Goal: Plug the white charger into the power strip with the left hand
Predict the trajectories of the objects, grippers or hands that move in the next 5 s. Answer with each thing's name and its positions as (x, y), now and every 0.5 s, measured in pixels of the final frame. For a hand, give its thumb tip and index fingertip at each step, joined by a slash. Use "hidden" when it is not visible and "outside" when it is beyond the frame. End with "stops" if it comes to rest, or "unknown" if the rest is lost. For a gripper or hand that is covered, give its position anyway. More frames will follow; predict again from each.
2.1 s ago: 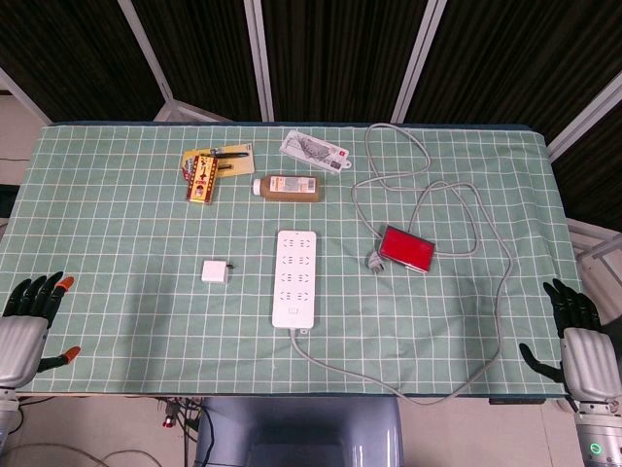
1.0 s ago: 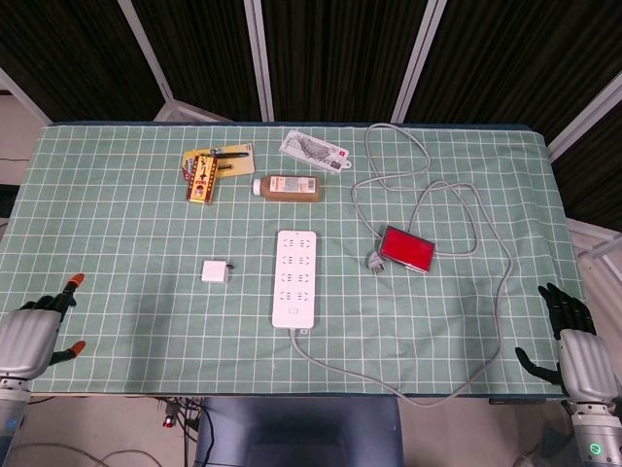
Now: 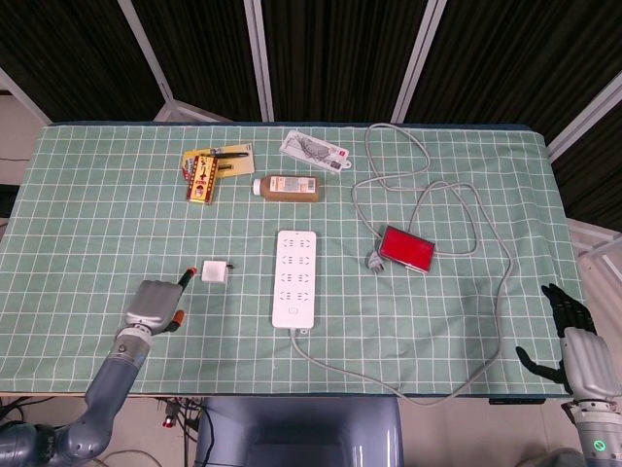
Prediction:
white charger: (216, 271) (216, 271) (216, 271) (212, 281) (211, 284) (211, 284) (216, 285) (226, 284) (234, 283) stops
left hand: (181, 312)/(193, 270) (194, 313)/(207, 273) (195, 317)/(209, 276) (193, 330)/(206, 289) (183, 329)/(197, 289) (176, 321)/(189, 280) (184, 322)/(197, 282) (200, 323)/(215, 283) (207, 320)/(222, 278) (206, 314)/(216, 264) (214, 306)/(221, 259)

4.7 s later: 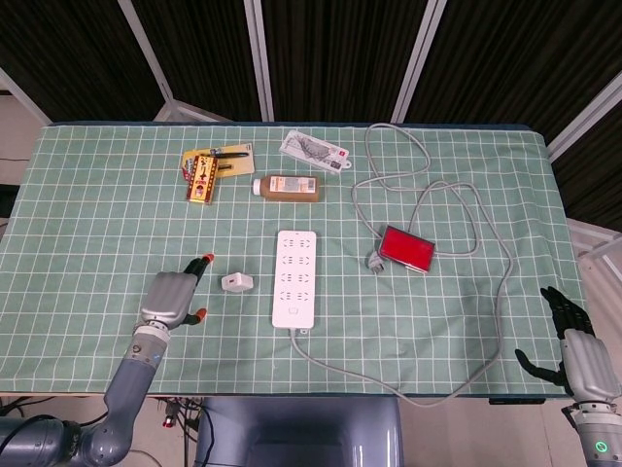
white charger: (237, 282) (237, 282) (237, 282) (237, 284) (234, 278) (230, 268) hidden hidden hidden hidden hidden
left hand: (204, 310)/(212, 256) (220, 303)/(226, 261) (232, 298)/(238, 265) (235, 295)/(242, 271) (232, 287)/(240, 266) (232, 273)/(242, 252) (254, 257)/(264, 238) (279, 256)/(287, 238) (288, 261)/(295, 243) stops

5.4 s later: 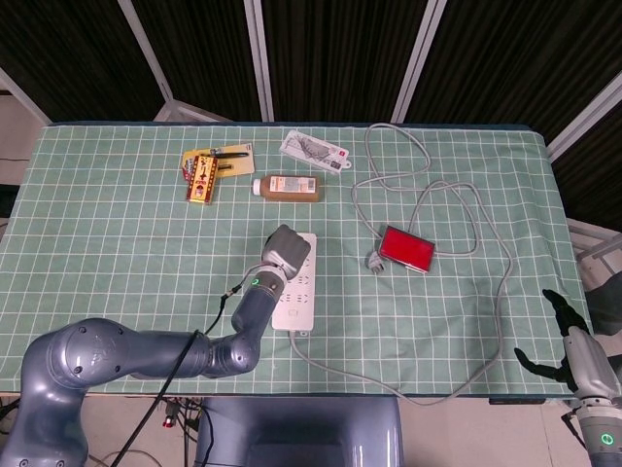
left hand: (291, 267)/(297, 249) (292, 268)/(298, 250) (295, 267)/(303, 246) (296, 261)/(306, 238) (304, 258)/(303, 244) (318, 261)/(302, 255) (319, 265)/(302, 259) (323, 266)/(306, 260) (329, 268)/(312, 262) (331, 273)/(315, 266) (325, 270)/(311, 265)

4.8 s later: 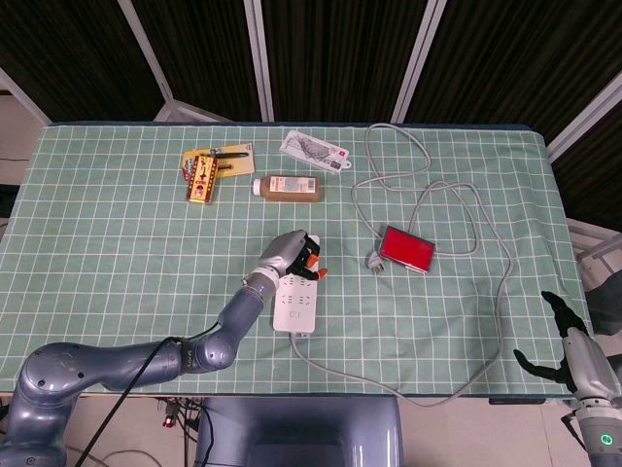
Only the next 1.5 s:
left hand: (326, 270)/(309, 265) (325, 270)/(314, 265) (285, 234)/(287, 205) (142, 294)/(132, 223)

